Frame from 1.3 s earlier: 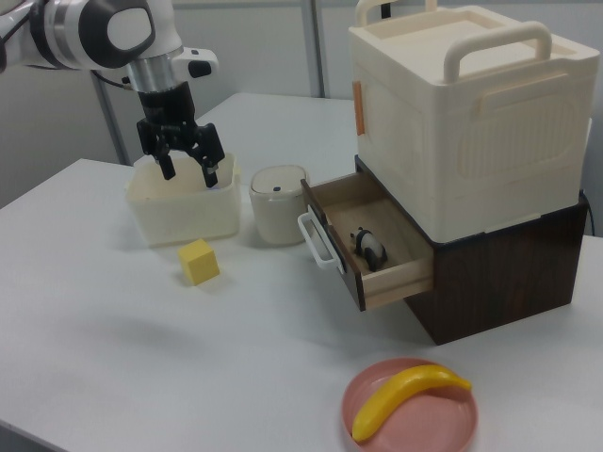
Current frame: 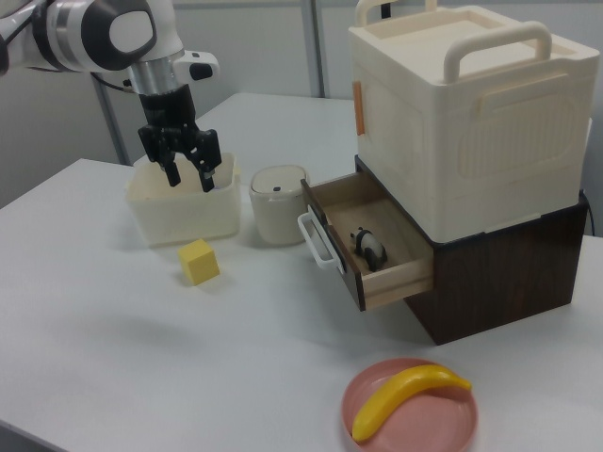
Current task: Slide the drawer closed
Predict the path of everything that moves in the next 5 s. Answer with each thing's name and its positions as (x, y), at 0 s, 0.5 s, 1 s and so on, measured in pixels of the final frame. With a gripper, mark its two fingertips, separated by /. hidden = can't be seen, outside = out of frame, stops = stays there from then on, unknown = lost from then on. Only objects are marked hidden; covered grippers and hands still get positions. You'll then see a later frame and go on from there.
wooden drawer with white handle: (373, 239) (373, 239) (373, 239) (373, 239) (373, 239) (373, 239) (383, 237) (404, 232) (425, 227) (436, 224) (442, 222)
gripper: (209, 190)/(179, 185) (197, 192)/(191, 191) (194, 191)/(194, 191) (195, 193)/(195, 193) (222, 212)/(222, 212) (261, 238)/(260, 238) (293, 256)/(293, 255) (323, 253)/(323, 253) (357, 251)/(356, 251) (379, 247)/(378, 246) (379, 249)/(379, 249)

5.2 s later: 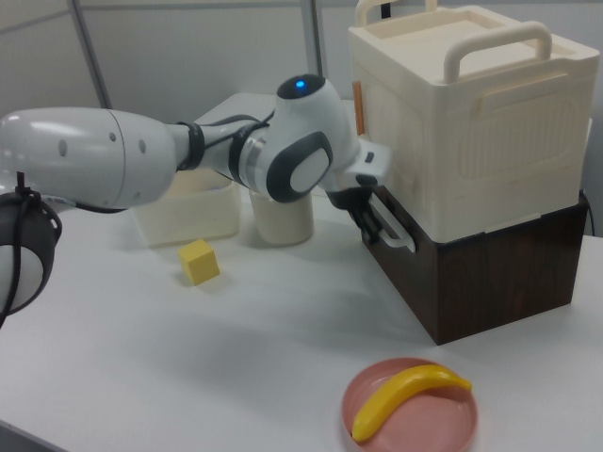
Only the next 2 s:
gripper: (376, 241)/(375, 241) (300, 208)/(299, 208) (228, 185)/(227, 184) (197, 182)/(193, 181) (198, 175)/(167, 171)

